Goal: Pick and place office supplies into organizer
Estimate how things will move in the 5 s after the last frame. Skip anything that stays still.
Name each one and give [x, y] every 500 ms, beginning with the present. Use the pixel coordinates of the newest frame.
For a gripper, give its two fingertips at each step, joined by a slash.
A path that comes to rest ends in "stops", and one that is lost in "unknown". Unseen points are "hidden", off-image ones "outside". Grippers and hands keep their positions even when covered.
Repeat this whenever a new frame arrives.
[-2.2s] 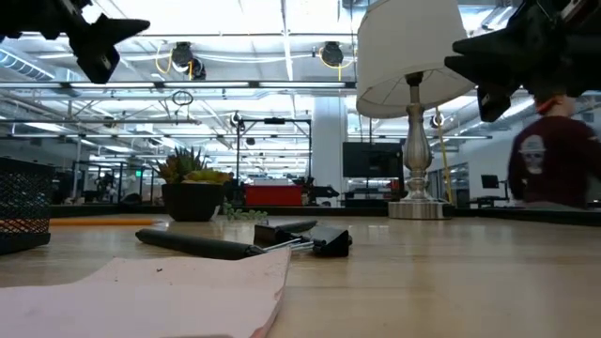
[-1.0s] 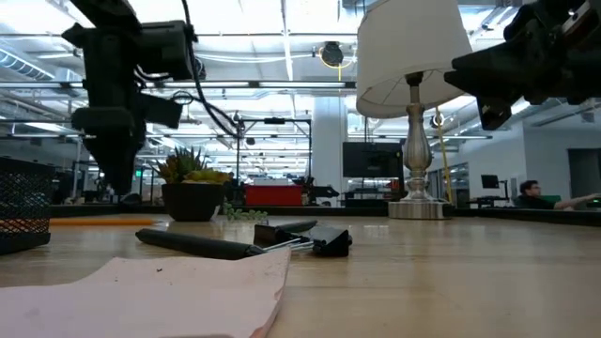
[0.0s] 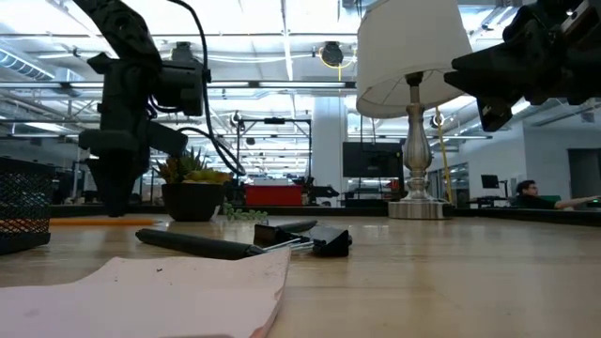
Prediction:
robot's left gripper: [120, 215]/[113, 216] [124, 221]/[118, 222] [122, 227]/[118, 228] [128, 227]/[127, 227] [128, 226]/[127, 226] [130, 206]/[130, 206] [112, 211]/[111, 210] [100, 218]/[95, 219] [96, 231]/[90, 232] [98, 232]/[98, 232] [104, 225]/[103, 225]
robot's right gripper: [454, 76]/[448, 86] [454, 80]/[448, 89] [454, 81]/[448, 90] [454, 83]/[448, 92] [454, 83]/[448, 92] [454, 83]/[448, 92] [454, 83]/[448, 92] [454, 83]/[448, 93] [451, 93]/[447, 101] stops

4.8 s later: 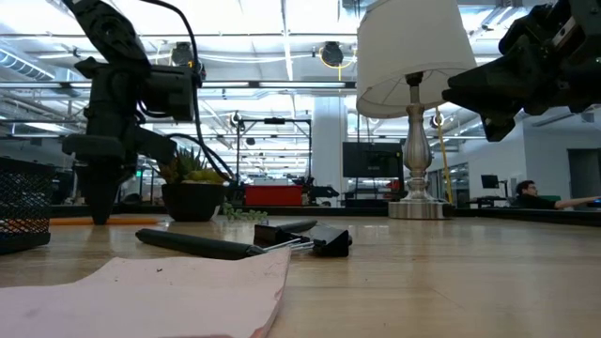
yellow pencil: [95, 222] [95, 221] [96, 222] [96, 222] [97, 223] [115, 220] [129, 253] [122, 311] stops
robot's left gripper: [98, 231]/[97, 231] [106, 218]/[106, 218] [103, 218]/[102, 218] [103, 219]/[99, 218] [115, 234]/[115, 234] [149, 223]/[149, 222] [189, 201]/[189, 200] [203, 188]/[203, 187] [233, 154]/[234, 139] [251, 105]/[250, 72] [249, 33]/outside
robot's right gripper: [451, 94]/[447, 102] [449, 94]/[445, 103] [449, 95]/[445, 103] [450, 96]/[446, 104] [450, 97]/[446, 105] [448, 98]/[445, 106] [448, 98]/[445, 107] [441, 104]/[441, 112] [449, 88]/[444, 98] [434, 51]/[424, 63] [375, 113]/[350, 128]

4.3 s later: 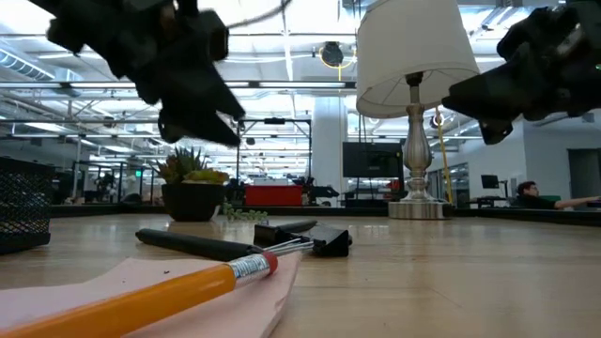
yellow pencil: [122, 311] [122, 311] [122, 311] [122, 311] [122, 311] [119, 311] [110, 264] [99, 204] [96, 135] [199, 69] [211, 70]
robot's left gripper: [240, 138]/[242, 111] [254, 54]/[246, 6] [246, 28]/outside [243, 20]/outside outside outside outside outside outside outside outside
robot's right gripper: [445, 83]/[440, 92] [402, 55]/[381, 71] [295, 175]/[272, 184] [259, 168]/[213, 187] [257, 178]/[203, 185] [268, 300]/[215, 281] [244, 285]/[215, 275] [228, 275]/[223, 273] [203, 143]/[202, 142] [253, 71]/[252, 70] [345, 53]/[342, 52]

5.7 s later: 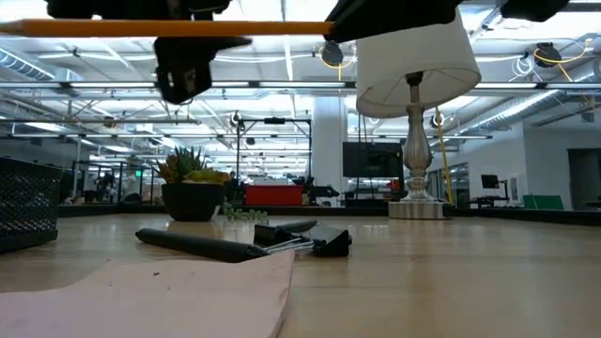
yellow pencil: [178, 28] [164, 17] [161, 12] [158, 23] [150, 58] hidden hidden hidden hidden hidden hidden
robot's left gripper: [247, 36]/outside [263, 68]/outside [281, 32]/outside [273, 39]/[273, 17] [258, 41]/[258, 34] outside outside outside outside outside outside
robot's right gripper: [326, 34]/[323, 33] [312, 33]/[309, 32] [304, 31]/[302, 31] [303, 29]/[300, 29] outside outside [403, 46]/[394, 51] [401, 24]/[393, 31] outside/[389, 7] stops

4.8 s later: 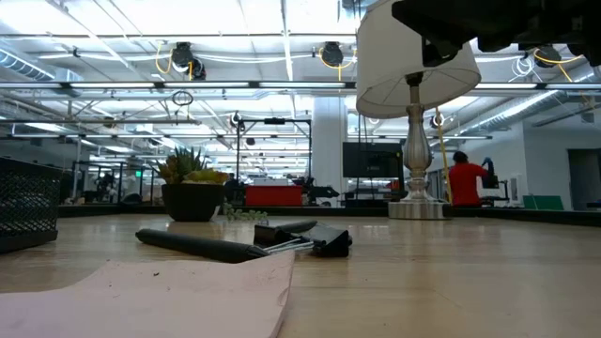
black pen: [324, 235] [324, 235] [324, 235] [324, 235] [324, 235] [324, 235] [324, 235] [324, 235] [324, 235] [324, 235] [362, 234]
black binder clip: [323, 242] [323, 242] [323, 242] [323, 242] [323, 242] [323, 242] [323, 242] [323, 242] [323, 242] [322, 242] [353, 238]
robot's left gripper: outside outside outside [87, 17]/outside [168, 62]/[172, 26] [197, 93]/[204, 70] [202, 81]/[209, 54] [187, 10]/outside outside stops
robot's right gripper: outside/[388, 3] outside/[388, 2] outside/[387, 3] [384, 82]/[373, 95] [342, 103]/[330, 121] [345, 121]/[337, 138] [301, 136]/[305, 157] [194, 178]/[224, 188] [140, 211]/[178, 210] [174, 231]/[206, 225] [188, 246]/[194, 245]

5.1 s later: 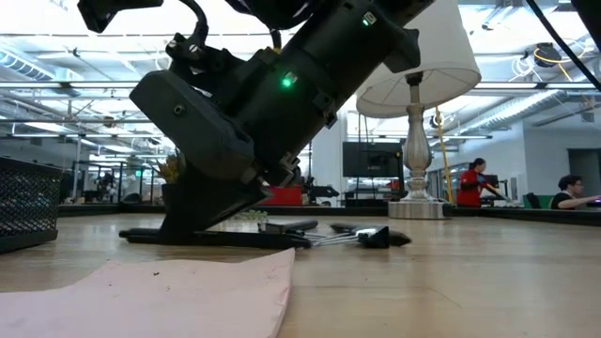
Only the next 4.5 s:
black click pen: [214, 238] [208, 225] [211, 151] [228, 60] [234, 30] [239, 0] [248, 0] stops
black pen: [372, 234] [427, 233] [462, 232] [480, 231] [477, 231] stops
robot's left gripper: [164, 1]/outside [172, 18]/outside [176, 10]/outside outside outside outside outside outside outside outside
robot's right gripper: [189, 245]/[192, 245] [177, 223]/[180, 222] [174, 144]/[177, 144] [201, 27]/[203, 28] outside outside outside outside outside outside

